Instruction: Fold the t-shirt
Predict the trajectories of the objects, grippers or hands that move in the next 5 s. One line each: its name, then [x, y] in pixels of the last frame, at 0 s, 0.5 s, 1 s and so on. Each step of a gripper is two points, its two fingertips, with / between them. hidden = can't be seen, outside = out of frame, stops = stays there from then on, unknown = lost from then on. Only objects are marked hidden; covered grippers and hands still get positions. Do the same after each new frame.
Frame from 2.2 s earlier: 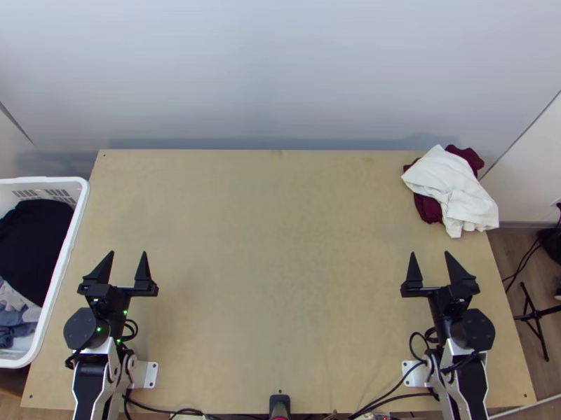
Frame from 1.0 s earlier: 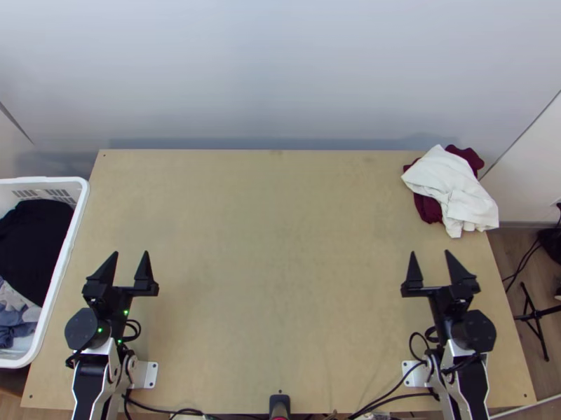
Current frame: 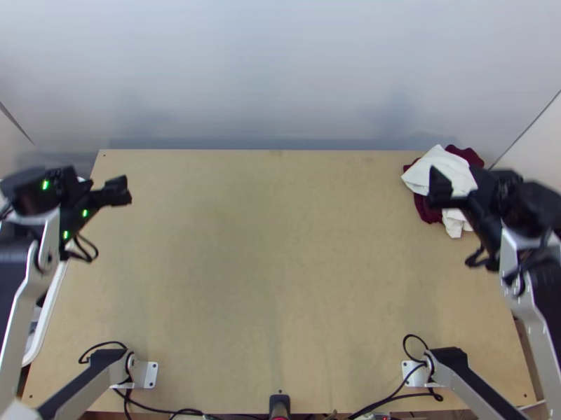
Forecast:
robot's left gripper: [95, 181]/[131, 178] [98, 164]/[133, 161] [29, 181]/[65, 172] outside outside outside/[1, 223] outside/[15, 229] outside outside outside outside
robot's right gripper: [429, 165]/[472, 165] [395, 134]/[435, 131] [360, 158]/[397, 150] [350, 176]/[385, 166] [349, 193]/[382, 181] [352, 197]/[385, 186] [355, 198]/[388, 185] [359, 208]/[391, 196] [360, 208]/[393, 197] [357, 213]/[390, 201] [358, 218]/[390, 206]

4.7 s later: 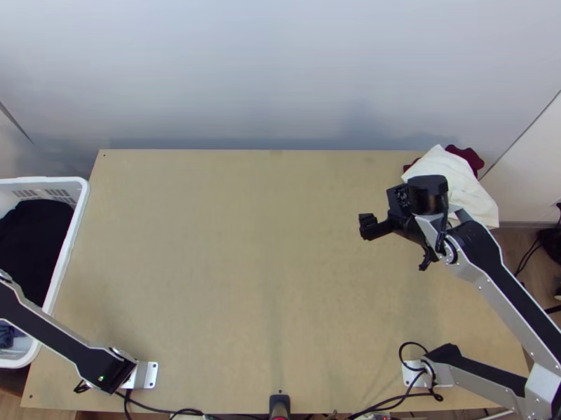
black t-shirt: [28, 247] [28, 247] [28, 247] [29, 247] [27, 248] [52, 245] [76, 243] [121, 245] [180, 250] [238, 255] [238, 255]
robot's left gripper: outside outside outside/[8, 230] outside outside outside [100, 173]/[100, 173] [234, 208]/[234, 208] [340, 239]/[340, 239] [344, 230]/[362, 255] [298, 213]/[321, 240]
robot's right gripper: [358, 215]/[390, 203] [359, 218]/[391, 206] [362, 216]/[395, 205] [362, 219]/[395, 209] [362, 221]/[395, 210] [368, 224]/[402, 213] [379, 234]/[414, 225] [397, 254]/[432, 249] [416, 249]/[453, 250] [418, 248]/[453, 251] [396, 246]/[429, 243]

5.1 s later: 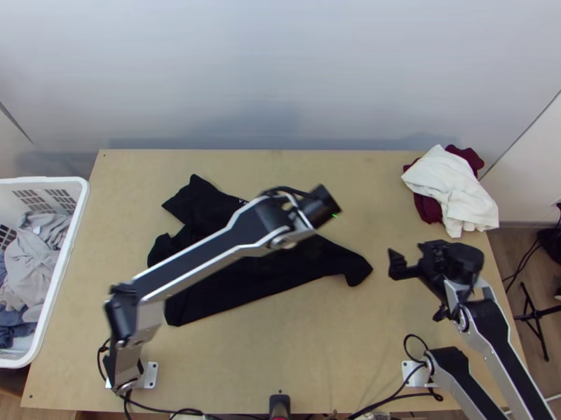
black t-shirt: [238, 255] [238, 255] [238, 255] [238, 255] [238, 254] [238, 254] [240, 251] [245, 245] stops
robot's left gripper: [284, 210]/[308, 237] [240, 212]/[267, 237] [223, 212]/[251, 236] [219, 211]/[247, 233] [212, 209]/[241, 231] [205, 209]/[233, 231] [185, 220]/[212, 242] [151, 253]/[173, 279] [184, 279]/[202, 307] [198, 279]/[222, 293] [200, 282]/[227, 290]
robot's right gripper: [387, 249]/[419, 244] [364, 264]/[391, 253] [357, 276]/[380, 263] [356, 280]/[377, 265] [348, 282]/[367, 268] [357, 270]/[358, 270] [361, 229]/[362, 228] [359, 196]/[359, 195] [354, 200]/[355, 199] [357, 203]/[358, 203] [360, 206]/[361, 206]

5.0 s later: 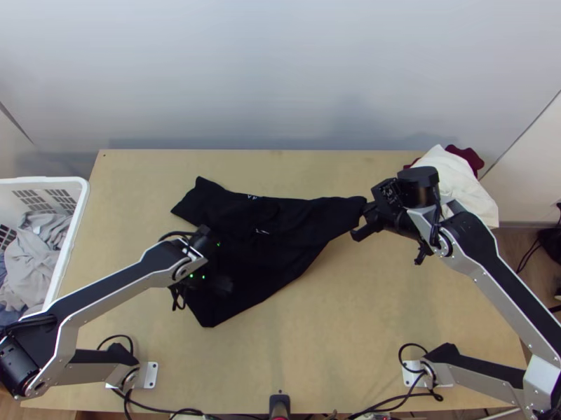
black t-shirt: [249, 244] [251, 244] [252, 244] [252, 244] [255, 242] [257, 242] [246, 212] [259, 171] [306, 207] [386, 243] [381, 253]
robot's left gripper: [200, 282]/[227, 290] [217, 291]/[222, 292] [219, 297]/[220, 297] [214, 289]/[232, 296] [220, 293]/[226, 295] [218, 288]/[219, 288] [181, 205]/[182, 205] [100, 147]/[100, 146] [146, 208]/[149, 216] [179, 263]/[192, 279] [202, 274]/[223, 286]
robot's right gripper: [360, 206]/[361, 206] [363, 210]/[364, 210] [368, 210]/[369, 210] [370, 214]/[371, 213] [373, 214]/[374, 213] [376, 220]/[377, 220] [385, 210]/[386, 209] [463, 117]/[464, 117] [488, 100]/[489, 100] [466, 134]/[467, 134] [453, 161]/[454, 161]

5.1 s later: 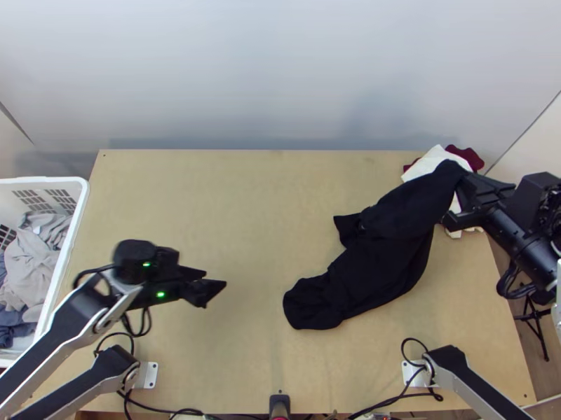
black t-shirt: [380, 255] [375, 259] [374, 261] [374, 262] [374, 263] [374, 264] [374, 265] [373, 266] [373, 267] stops
robot's left gripper: [207, 275]/[229, 287] [244, 276]/[264, 295] [288, 278]/[307, 298] [319, 288]/[338, 309] [337, 294]/[357, 314] [349, 300]/[351, 301] [324, 253]/[324, 253] [325, 273]/[342, 281] [334, 275]/[352, 283] [338, 273]/[344, 275] [335, 256]/[335, 256]
robot's right gripper: [451, 166]/[453, 165] [446, 180]/[447, 180] [443, 190]/[444, 190] [446, 197]/[448, 197] [447, 201]/[448, 201] [446, 205]/[447, 205] [448, 205]/[449, 205] [445, 210]/[446, 209] [446, 218]/[447, 218] stops

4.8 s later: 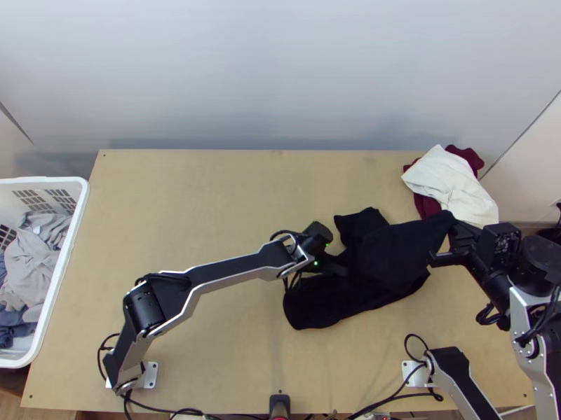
black t-shirt: [373, 268] [363, 264] [331, 211] [333, 154] [276, 191] [311, 271] [300, 265] [289, 259] [281, 254] [283, 248] [285, 245]
robot's left gripper: [338, 267]/[338, 267] [324, 226]/[324, 226] [241, 132]/[241, 132] [74, 83]/[74, 83] [16, 139]/[16, 139] outside [52, 191]/[52, 191] [116, 173]/[116, 173] [148, 153]/[148, 153] [173, 151]/[173, 151] [176, 172]/[176, 172]
robot's right gripper: [448, 217]/[449, 216] [451, 213]/[452, 213] [510, 165]/[511, 165] outside outside outside [497, 211]/[498, 211] [421, 187]/[422, 187] [395, 156]/[395, 156] [380, 151]/[381, 151] [367, 187]/[368, 187]

